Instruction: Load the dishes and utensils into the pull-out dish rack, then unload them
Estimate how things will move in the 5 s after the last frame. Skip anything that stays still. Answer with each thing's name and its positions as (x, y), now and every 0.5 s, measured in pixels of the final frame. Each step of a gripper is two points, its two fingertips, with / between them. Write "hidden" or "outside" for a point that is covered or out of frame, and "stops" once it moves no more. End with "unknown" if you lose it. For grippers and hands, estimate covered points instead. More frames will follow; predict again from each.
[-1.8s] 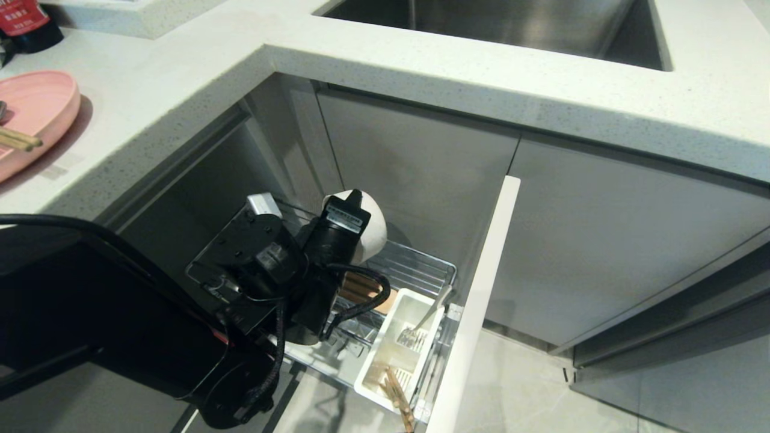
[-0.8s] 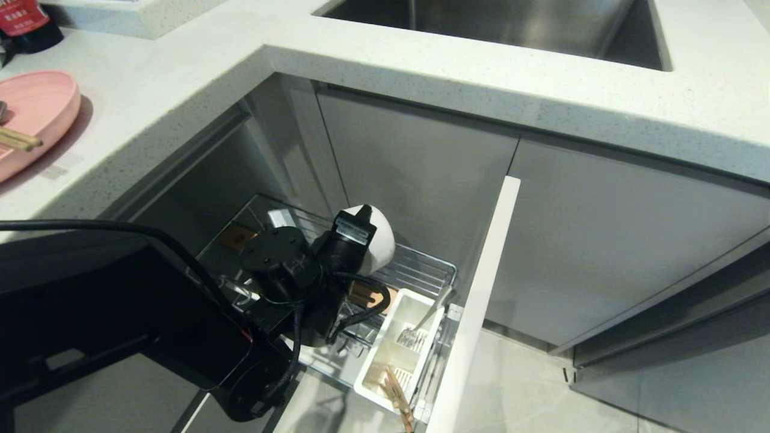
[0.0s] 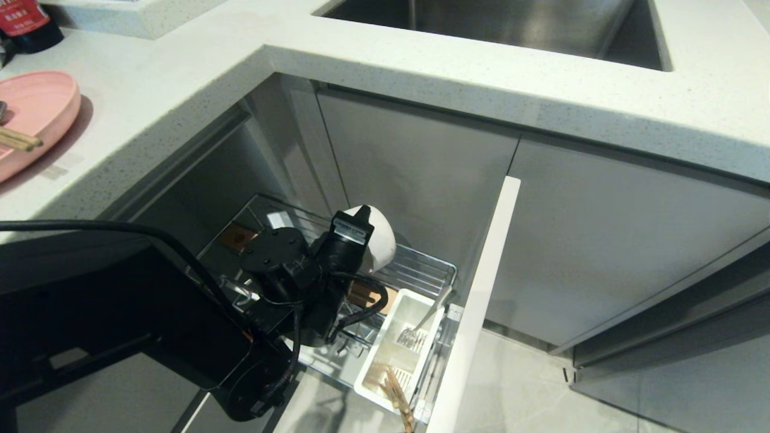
robot's left gripper: (371, 218)/(371, 217) (365, 218)/(366, 216) (359, 215)/(359, 213) (359, 219)/(360, 217) (361, 224)/(362, 222) (357, 236)/(365, 216) (347, 246)/(363, 209) (311, 231)/(326, 196) (291, 171)/(291, 171) (190, 75)/(191, 74) outside

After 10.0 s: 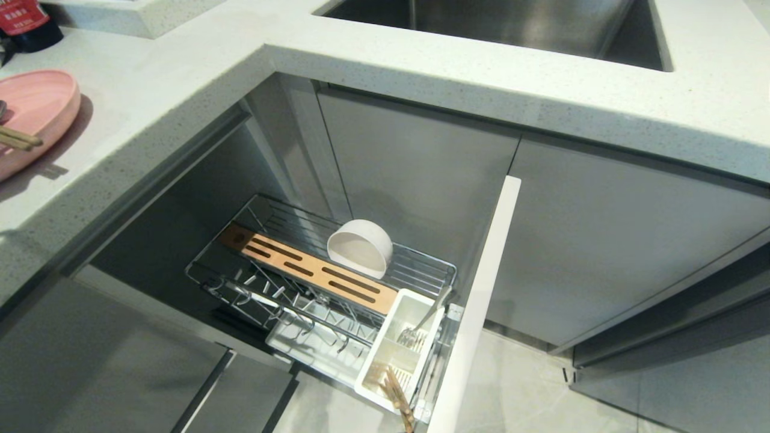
wooden chopstick: (10, 132) (10, 132) (10, 132) (10, 132) (10, 132) (10, 132) hidden hidden hidden (116, 171) (177, 257)
robot's left gripper: outside outside outside/(46, 93) outside/(61, 98) outside/(63, 100) outside/(12, 113) outside outside (48, 52)/(53, 46) (184, 175)/(191, 174) (232, 265)/(238, 267)

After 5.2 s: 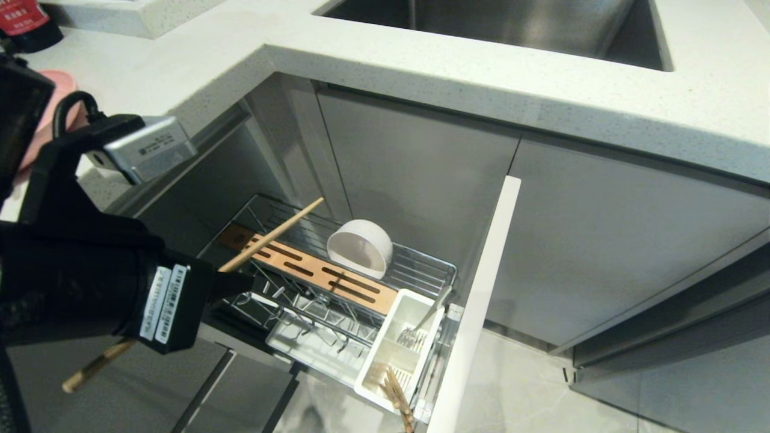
wooden chopstick: (199, 290) (266, 348) (279, 388) (297, 399) (315, 409) (333, 419) hidden hidden hidden hidden hidden
robot's left gripper: (245, 288)/(251, 291) (281, 362)/(286, 367) (285, 397)/(289, 403) (276, 426)/(280, 432) outside outside (315, 423)/(318, 429) (336, 394)/(339, 399) (342, 389)/(345, 394) (349, 393)/(352, 398) (354, 391)/(357, 397)

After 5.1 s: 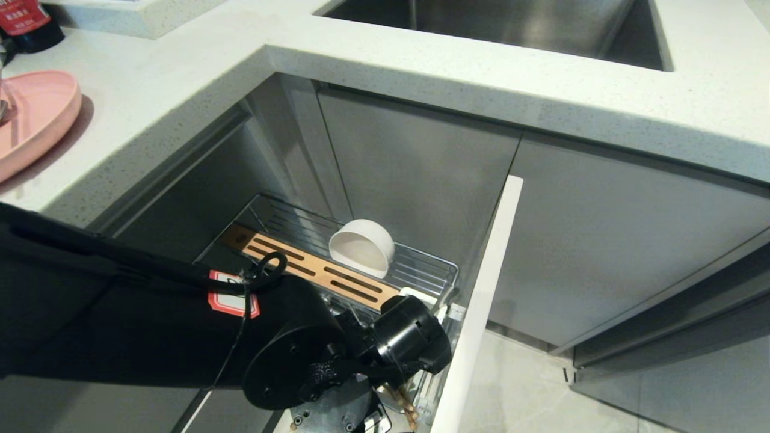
robot's left gripper: (354, 388)/(359, 399) (347, 368)/(369, 417) (338, 346)/(370, 410) (316, 313)/(356, 374) (329, 241)/(330, 241) (200, 77)/(202, 77) outside outside outside outside outside/(27, 106)

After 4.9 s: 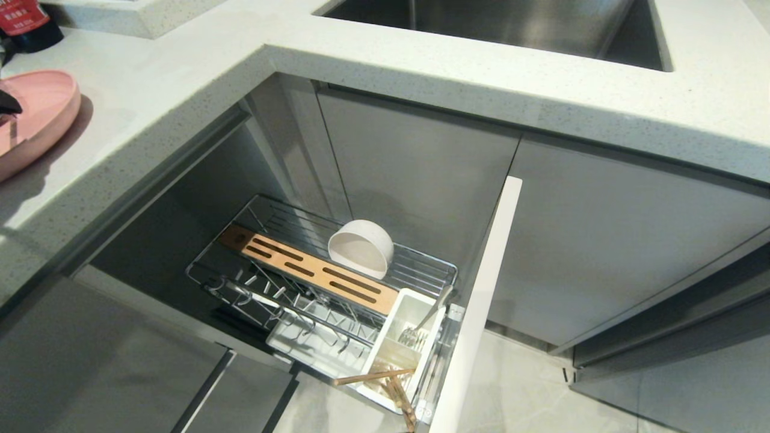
wooden chopstick: hidden hidden hidden hidden (2, 82) (39, 96) (120, 159) (200, 221) (248, 285) (266, 352) (285, 415)
robot's left gripper: outside/(15, 104) outside/(44, 112) outside/(57, 117) outside/(37, 126) outside/(4, 132) outside (31, 35)/(36, 31) (245, 217)/(250, 216) (242, 328)/(247, 330) (238, 409)/(243, 414) outside

